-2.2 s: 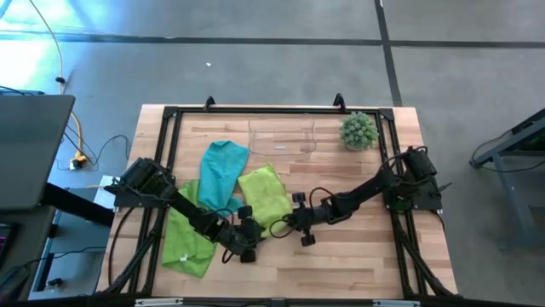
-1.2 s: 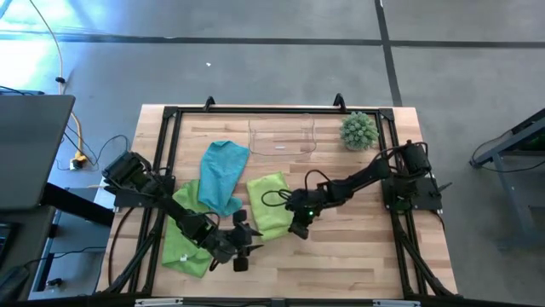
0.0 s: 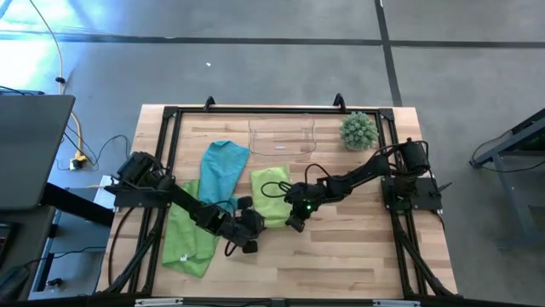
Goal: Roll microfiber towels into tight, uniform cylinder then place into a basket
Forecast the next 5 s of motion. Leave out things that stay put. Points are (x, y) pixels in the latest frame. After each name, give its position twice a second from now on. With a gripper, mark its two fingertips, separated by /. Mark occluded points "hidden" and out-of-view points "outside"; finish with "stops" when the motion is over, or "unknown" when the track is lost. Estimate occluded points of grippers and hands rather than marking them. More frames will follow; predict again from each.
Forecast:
robot's right gripper: (287, 223)/(287, 223) (288, 223)/(288, 223) (287, 223)/(287, 223) (291, 223)/(290, 218) (289, 230)/(286, 223) (287, 220)/(285, 210) (295, 216)/(294, 207) (289, 225)/(287, 216) (287, 218)/(287, 209) (289, 220)/(289, 219) (292, 229)/(292, 228)

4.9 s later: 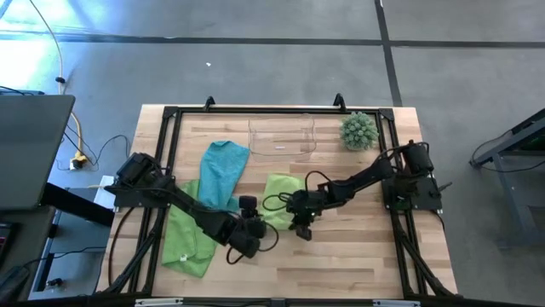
yellow-green microfiber towel: (282, 201) (283, 201) (283, 201) (284, 201) (286, 200) (286, 200) (287, 200) (288, 199) (290, 198) stops
robot's left gripper: (263, 216)/(263, 224) (266, 225)/(266, 234) (268, 220)/(267, 228) (268, 220)/(267, 228) (270, 220)/(270, 228) (271, 220)/(272, 228) (269, 217)/(270, 225) (267, 222)/(266, 230) (271, 216)/(270, 224) (275, 212)/(274, 220) (278, 212)/(277, 219)
robot's right gripper: (292, 229)/(292, 229) (292, 227)/(292, 227) (291, 227)/(291, 227) (297, 229)/(297, 224) (296, 227)/(295, 220) (295, 227)/(294, 217) (296, 224)/(296, 218) stops

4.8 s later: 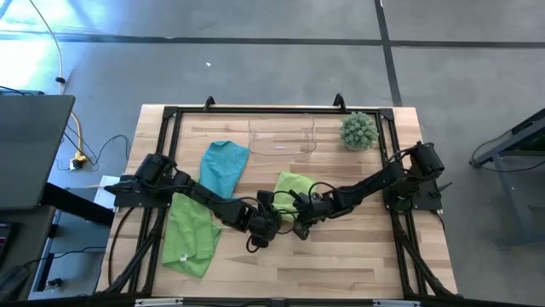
robot's left gripper: (277, 212)/(276, 220) (280, 207)/(279, 215) (279, 215)/(278, 223) (281, 217)/(285, 223) (284, 213)/(288, 219) (287, 213)/(291, 219) (287, 213)/(291, 219) (287, 213)/(289, 220) (282, 216)/(281, 225) (286, 218)/(284, 226) (287, 209)/(286, 217)
robot's right gripper: (298, 222)/(299, 221) (298, 222)/(298, 221) (304, 228)/(306, 223) (313, 234)/(312, 227) (303, 229)/(303, 219) (305, 222)/(305, 214) (306, 216)/(306, 209) (307, 216)/(307, 209) (308, 214)/(308, 214) stops

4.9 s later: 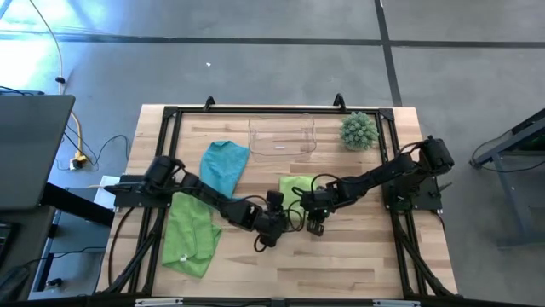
robot's left gripper: (287, 210)/(286, 218) (286, 223)/(286, 224) (283, 222)/(283, 223) (283, 222)/(283, 223) (284, 221)/(284, 222) (278, 215)/(278, 222) (274, 211)/(274, 219) (286, 208)/(285, 215) (287, 200)/(287, 206) (283, 207)/(284, 212) (285, 221)/(287, 226)
robot's right gripper: (308, 218)/(308, 218) (311, 221)/(312, 217) (315, 227)/(313, 220) (311, 224)/(310, 213) (311, 221)/(311, 220) (309, 220)/(309, 220) (309, 216)/(309, 215) (311, 213)/(311, 213) (311, 213)/(311, 212) (313, 215)/(314, 211) (316, 226)/(314, 217)

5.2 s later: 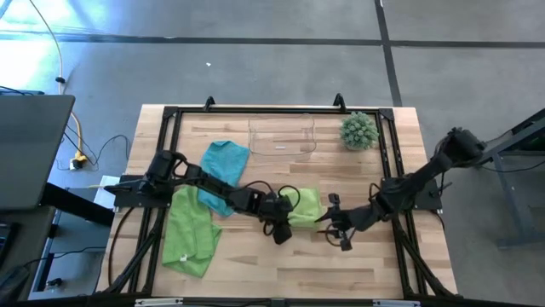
yellow-green microfiber towel: (301, 207) (302, 207) (302, 207) (302, 209) (302, 215) (302, 218) stops
robot's left gripper: (287, 222)/(289, 227) (288, 222)/(290, 226) (289, 219)/(291, 223) (284, 216)/(285, 221) (284, 220)/(282, 227) (287, 218)/(286, 225) (282, 236)/(282, 236) (282, 234)/(283, 235) (285, 234)/(285, 235) (285, 233)/(286, 235) (282, 222)/(282, 228)
robot's right gripper: (316, 231)/(314, 222) (314, 230)/(312, 218) (313, 226)/(314, 217) (316, 223)/(316, 223) (315, 234)/(315, 234) (314, 234)/(314, 234) (314, 236)/(314, 235) (324, 249)/(321, 241) (318, 242)/(315, 233) (315, 231)/(314, 222) (316, 230)/(316, 229)

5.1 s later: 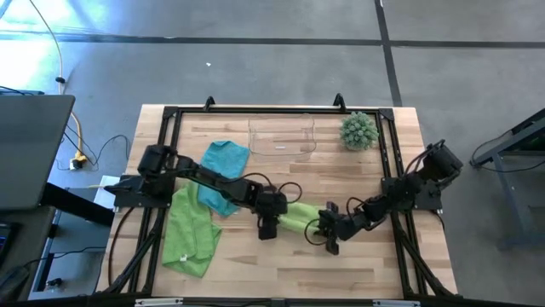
robot's left gripper: (279, 217)/(279, 223) (273, 231)/(272, 238) (279, 232)/(277, 242) (285, 226)/(283, 236) (284, 228)/(282, 238) (285, 227)/(284, 237) (285, 226)/(284, 237) (283, 219)/(282, 229) (275, 211)/(275, 221) (283, 224)/(282, 235) (282, 227)/(281, 236)
robot's right gripper: (316, 234)/(316, 233) (315, 238)/(316, 238) (314, 236)/(314, 236) (314, 235)/(314, 235) (324, 243)/(323, 235) (316, 239)/(313, 230) (311, 234)/(310, 225) (311, 229)/(311, 225) (310, 236)/(310, 236) (308, 234)/(308, 234) (310, 241)/(310, 234)

